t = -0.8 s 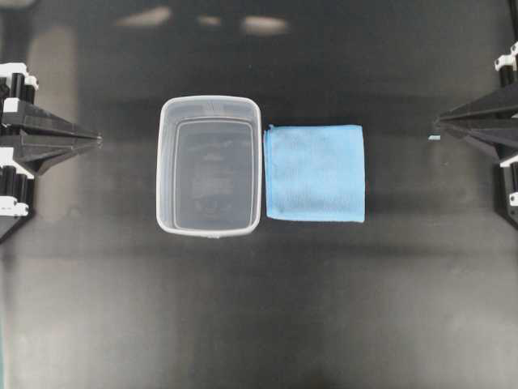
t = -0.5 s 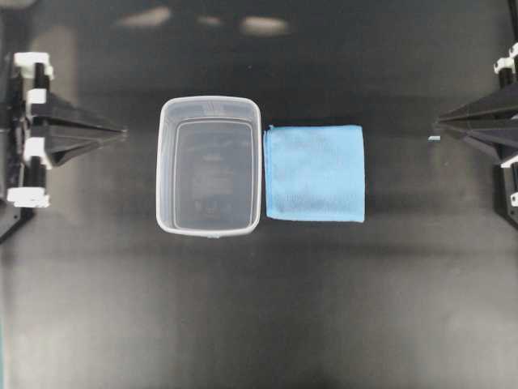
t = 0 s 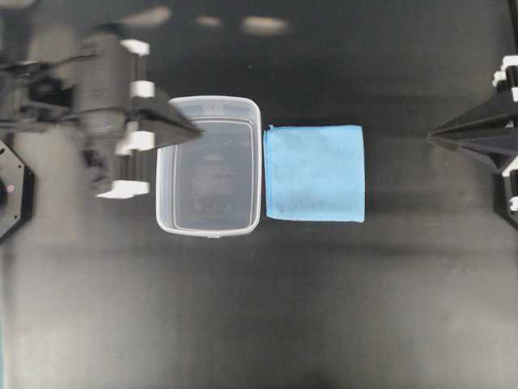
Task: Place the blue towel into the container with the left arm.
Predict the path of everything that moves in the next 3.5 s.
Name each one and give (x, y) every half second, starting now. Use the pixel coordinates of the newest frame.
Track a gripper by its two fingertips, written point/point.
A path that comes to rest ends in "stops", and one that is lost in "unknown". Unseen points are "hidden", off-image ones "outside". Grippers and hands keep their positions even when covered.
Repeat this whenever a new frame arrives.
blue towel: (314, 173) (314, 173) (314, 173) (314, 173) (323, 168) (333, 163) (257, 151) (223, 151)
robot's left gripper: (200, 127)/(200, 133) (276, 106)/(275, 167) (319, 134)/(317, 187) (316, 150)/(314, 199) (315, 180)/(314, 191) (335, 166)/(335, 174) (241, 137)/(240, 147) (208, 146)/(207, 155)
robot's right gripper: (437, 143)/(436, 129) (462, 163)/(453, 98) (467, 164)/(457, 98) (465, 165)/(455, 100) (469, 164)/(458, 99) (477, 162)/(466, 95) stops

